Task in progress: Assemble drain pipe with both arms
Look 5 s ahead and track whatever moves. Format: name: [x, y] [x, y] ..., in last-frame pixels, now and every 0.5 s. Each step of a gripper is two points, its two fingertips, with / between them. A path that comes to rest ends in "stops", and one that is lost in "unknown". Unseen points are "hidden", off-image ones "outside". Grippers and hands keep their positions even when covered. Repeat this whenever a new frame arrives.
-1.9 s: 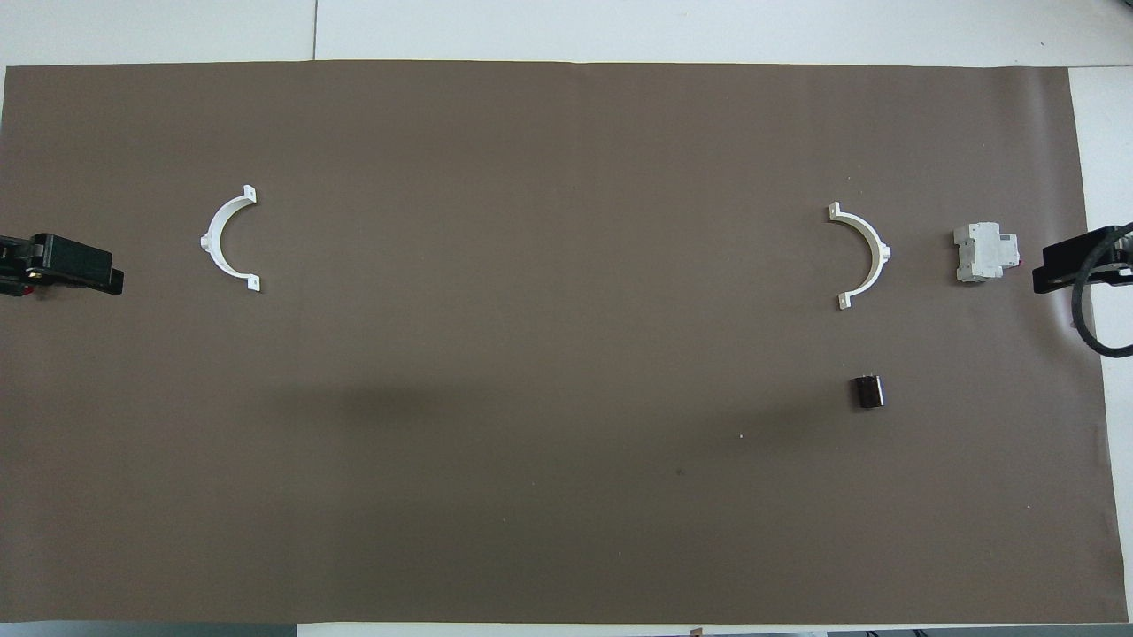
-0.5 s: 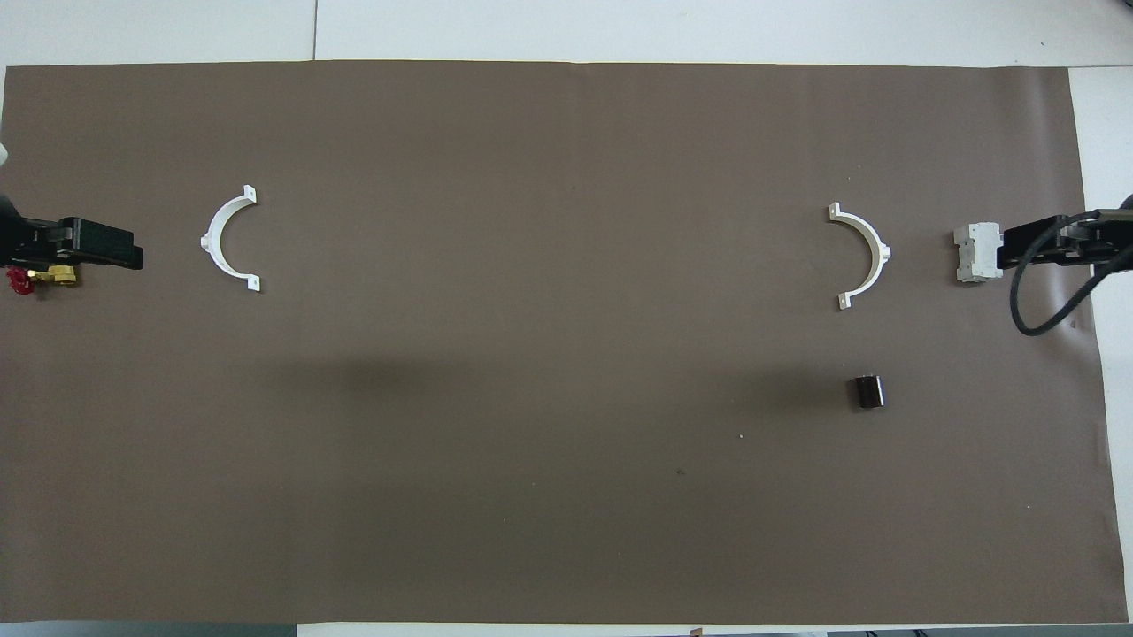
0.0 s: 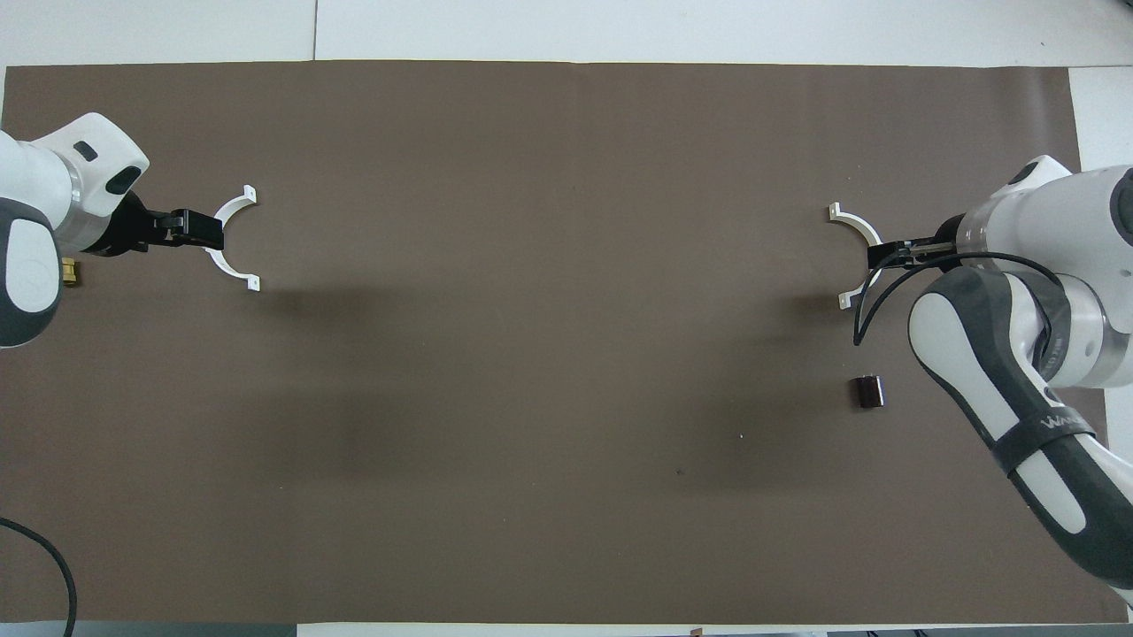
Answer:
white half-ring pipe clamp: [230, 237] [230, 237] [230, 237] [230, 237] [229, 234] [218, 227] [218, 221] [224, 223] [251, 225] [351, 242] [443, 256]
white half-ring pipe clamp: [860, 255] [860, 255] [860, 255] [860, 255] [860, 255] [859, 257] [717, 233] [620, 255] [584, 272] [577, 275] [575, 276]
robot's left gripper: [212, 239]/[141, 242] [220, 229]/[155, 232] [225, 229]/[164, 232] [219, 231]/[181, 234] [208, 232]/[194, 233] [191, 222]/[177, 223] [199, 216]/[185, 215] [207, 217]/[193, 215] [253, 218]/[239, 216] [353, 236]/[339, 234] [444, 247]/[430, 245]
robot's right gripper: [947, 254]/[879, 259] [909, 250]/[860, 252] [898, 240]/[857, 249] [900, 241]/[863, 250] [893, 245]/[864, 251] [876, 242]/[864, 244] [689, 231]/[675, 231] [628, 256]/[615, 258] [605, 268]/[592, 270] [704, 214]/[639, 222] [1034, 258]/[947, 256]

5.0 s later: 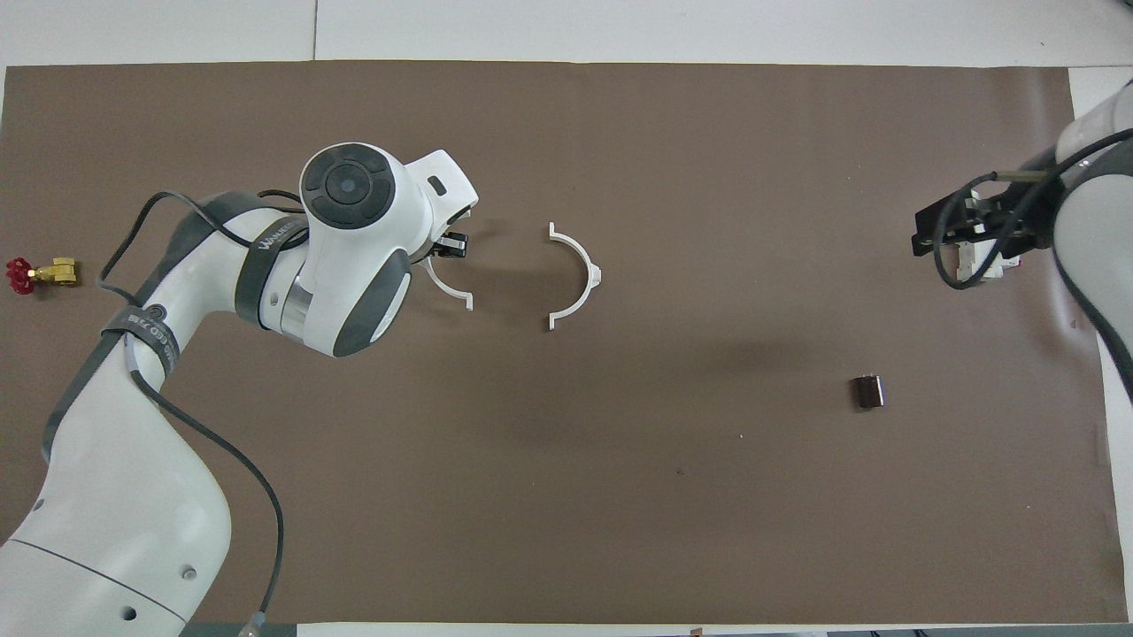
white half-ring pipe clamp: [446, 257] [493, 257] [506, 265] [511, 269] [519, 272] stops
robot's left gripper: [448, 247]/[435, 245] [480, 244]/[467, 242] [494, 256]/[481, 253] [499, 259]/[486, 256] [503, 259]/[489, 257] [510, 267]/[497, 264] [510, 263]/[497, 260] [510, 264]/[497, 261] [510, 264]/[497, 261] [526, 266]/[476, 255] [448, 248]/[380, 242]
robot's right gripper: [1042, 260]/[954, 258] [1076, 269]/[982, 268] [1059, 289]/[969, 288] [1060, 284]/[969, 284] [1060, 283]/[970, 285] [1059, 283]/[969, 286] [1059, 283]/[969, 286] [1059, 283]/[969, 286] [1064, 282]/[973, 284] [1103, 283]/[1005, 285] [1104, 282]/[1006, 284]

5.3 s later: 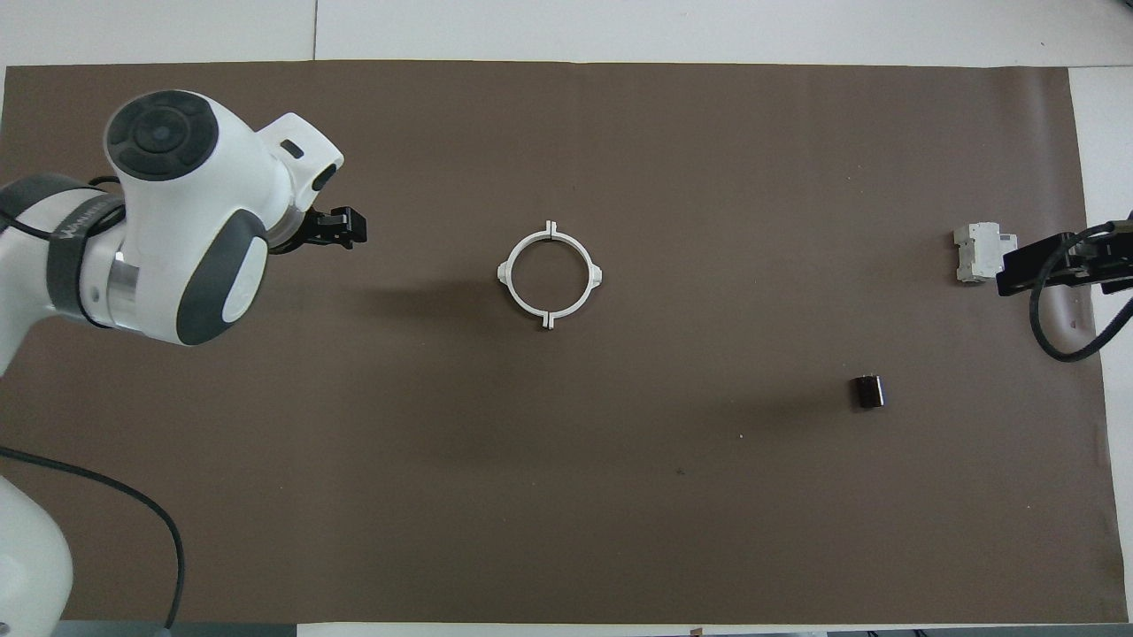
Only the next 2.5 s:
robot's left gripper: [346, 239]/[272, 244] [205, 215]/[128, 230] [110, 230]/[20, 242] [83, 246]/outside [83, 259]/outside [82, 272]/outside

